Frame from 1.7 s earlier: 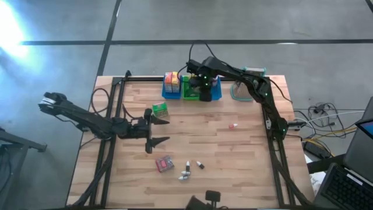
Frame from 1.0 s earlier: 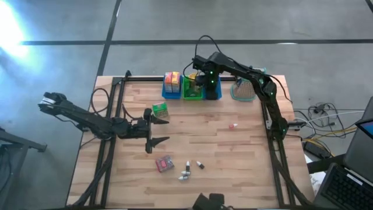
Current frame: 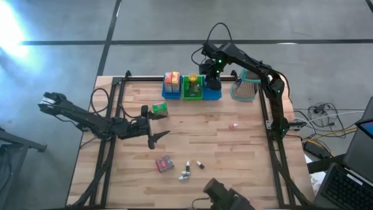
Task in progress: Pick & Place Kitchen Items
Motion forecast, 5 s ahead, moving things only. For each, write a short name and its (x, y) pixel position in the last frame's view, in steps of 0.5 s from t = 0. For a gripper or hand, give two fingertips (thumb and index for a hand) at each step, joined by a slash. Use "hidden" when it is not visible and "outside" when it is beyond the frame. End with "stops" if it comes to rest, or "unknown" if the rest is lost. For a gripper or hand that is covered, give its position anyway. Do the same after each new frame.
operator's hand: outside outside (247, 207)/(242, 198) (246, 207)/(241, 198) (245, 206)/(240, 198) (241, 208)/(234, 200) (228, 208)/(219, 198) (225, 208)/(216, 198) (223, 208)/(213, 199) (225, 209)/(216, 201) (232, 209)/(225, 204)
robot's right gripper: (206, 88)/(205, 83) (202, 90)/(201, 84) (201, 91)/(200, 82) (201, 94)/(199, 85) (200, 93)/(199, 86) (197, 92)/(196, 86) (200, 89)/(199, 82) (201, 93)/(199, 86) stops

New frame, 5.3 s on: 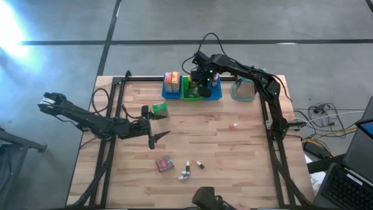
operator's hand: (238, 209)/(233, 205) outside outside outside outside outside outside (245, 209)/(241, 206) (235, 209)/(228, 205) (235, 209)/(228, 204) outside
robot's right gripper: (197, 92)/(196, 86) (199, 86)/(199, 81) (200, 91)/(201, 84) (199, 95)/(200, 85) (197, 96)/(199, 86) (197, 95)/(198, 88) (198, 92)/(199, 86) (200, 89)/(200, 83) (198, 91)/(198, 86) (197, 90)/(197, 81) (200, 84)/(201, 75)

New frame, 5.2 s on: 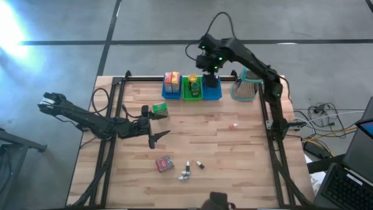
robot's right gripper: (203, 81)/(204, 73) (216, 87)/(216, 83) (225, 104)/(225, 104) (229, 116)/(229, 115) (240, 122)/(240, 122) (238, 127)/(238, 122) (237, 124)/(236, 116) (236, 127)/(235, 121) (235, 128)/(234, 122) stops

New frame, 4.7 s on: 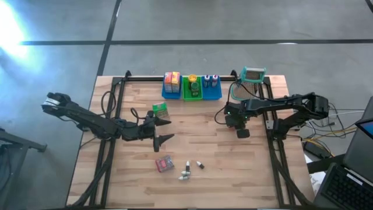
small red bottle with white cap: hidden hidden hidden (205, 132) (201, 132) (200, 133) (197, 133) stops
robot's left gripper: (171, 122)/(174, 134) (171, 122)/(174, 134) (174, 131)/(175, 138) (177, 132)/(179, 134) (194, 134)/(196, 136) (196, 135)/(198, 135) stops
robot's right gripper: (234, 127)/(233, 125) (232, 127)/(232, 125) (221, 128)/(220, 127) (206, 130)/(205, 128) (203, 133)/(202, 132) (201, 130)/(200, 129) (196, 130)/(196, 129) stops

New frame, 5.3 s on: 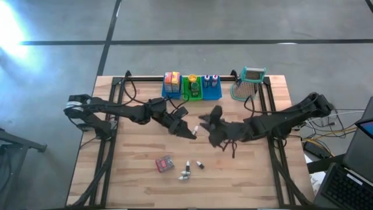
small red bottle with white cap: (195, 131) (194, 138) (192, 131) (193, 127) (199, 126) (203, 126) (203, 128) (203, 129) (203, 128) (211, 117) (218, 105)
robot's left gripper: (196, 138)/(196, 138) (195, 144)/(194, 146) (194, 133)/(194, 136) (194, 127)/(194, 131) (199, 125)/(199, 130) (203, 124)/(203, 128) (205, 125)/(205, 129) (205, 126)/(205, 131) (205, 126)/(205, 131) (199, 127)/(199, 132) (189, 118)/(193, 126)
robot's right gripper: (201, 123)/(200, 116) (209, 122)/(210, 111) (208, 135)/(207, 124) (206, 134)/(205, 125) (205, 135)/(205, 126) (206, 135)/(205, 125) (206, 133)/(205, 127) (206, 132)/(206, 129) (206, 131)/(206, 128) (208, 128)/(208, 126) (215, 107)/(216, 105)

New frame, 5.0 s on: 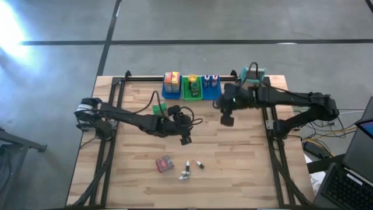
small red bottle with white cap: (218, 105) (208, 88) hidden hidden hidden hidden hidden hidden (214, 90) stops
robot's left gripper: (189, 118)/(193, 126) (194, 115)/(197, 124) (183, 112)/(186, 121) (171, 109)/(174, 118) stops
robot's right gripper: (215, 107)/(216, 105) (213, 92)/(214, 91) (211, 88)/(213, 87) (213, 88)/(214, 87) (211, 90)/(213, 89) (212, 91)/(213, 90) (212, 91)/(214, 90) (211, 92)/(214, 89) (211, 90)/(215, 87) (212, 81)/(215, 79) (214, 75)/(215, 75)

